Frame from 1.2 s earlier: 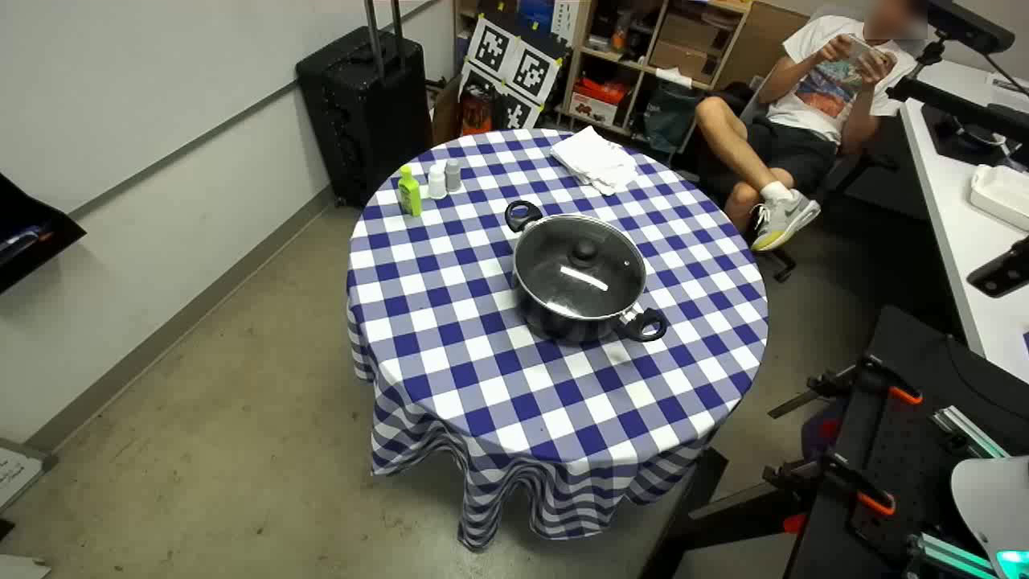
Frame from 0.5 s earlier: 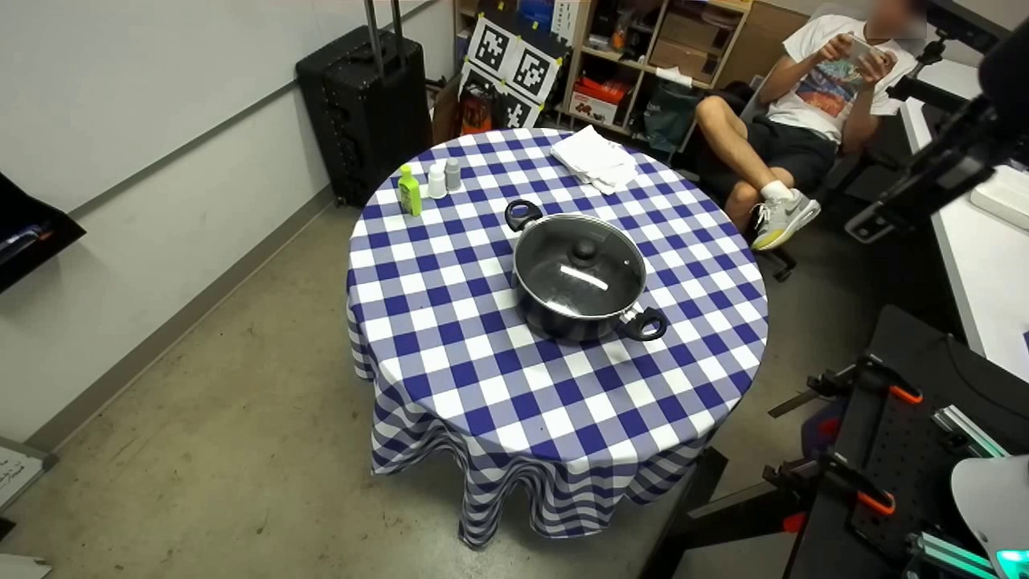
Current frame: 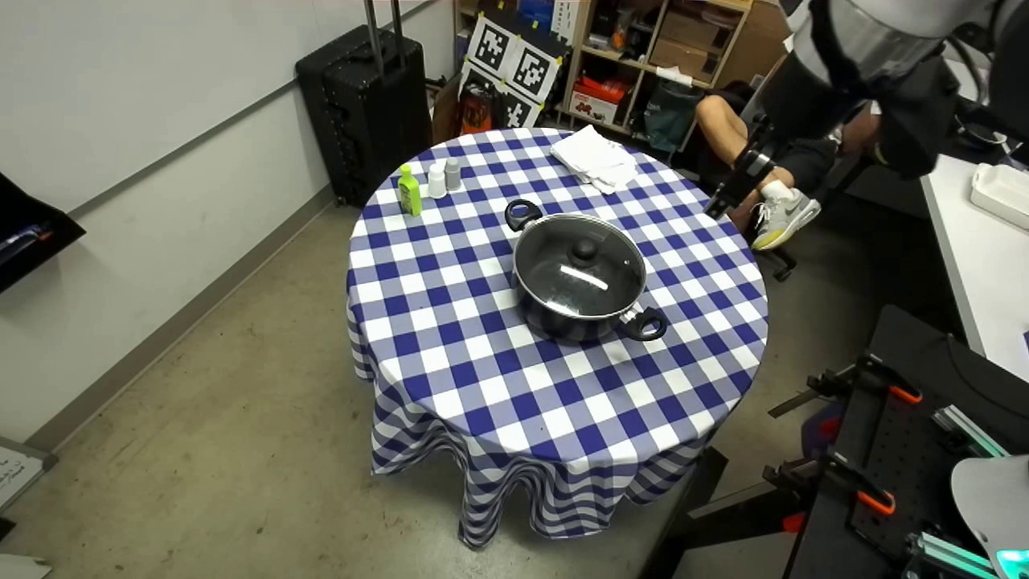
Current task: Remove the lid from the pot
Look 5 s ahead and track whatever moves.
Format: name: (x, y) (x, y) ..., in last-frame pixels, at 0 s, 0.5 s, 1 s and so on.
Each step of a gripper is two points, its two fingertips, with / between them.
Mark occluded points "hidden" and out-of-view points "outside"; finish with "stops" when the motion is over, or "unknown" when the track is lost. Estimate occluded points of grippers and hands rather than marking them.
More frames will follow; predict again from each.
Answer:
glass lid with black knob: (580, 265) (580, 265) (580, 265) (580, 265) (580, 265) (580, 265) (580, 265) (580, 265) (597, 250) (658, 236) (722, 241)
gripper: (737, 170)/(710, 212) (656, 214)/(635, 251) (616, 226)/(593, 258) (608, 224)/(582, 251) (601, 230)/(574, 254) (600, 239)/(574, 263) (594, 246)/(577, 261) (593, 246)/(578, 259) (606, 223)/(591, 235) (683, 217)/(666, 226) (748, 224)/(729, 228)

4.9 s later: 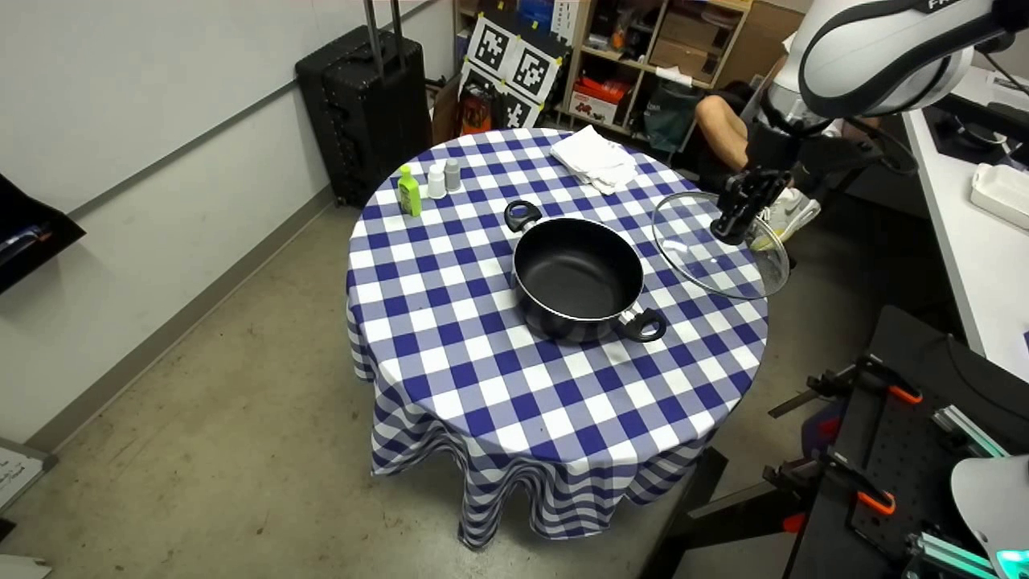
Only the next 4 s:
glass lid with black knob: (720, 244) (726, 232) (715, 237) (700, 250) (686, 263) stops
gripper: (739, 228)/(721, 233) (747, 218)/(728, 220) (733, 224)/(714, 226) (715, 239)/(697, 241) (701, 253)/(683, 255) (702, 256)/(674, 257) (710, 260)/(674, 261) (760, 245)/(717, 246) (785, 210)/(746, 235)

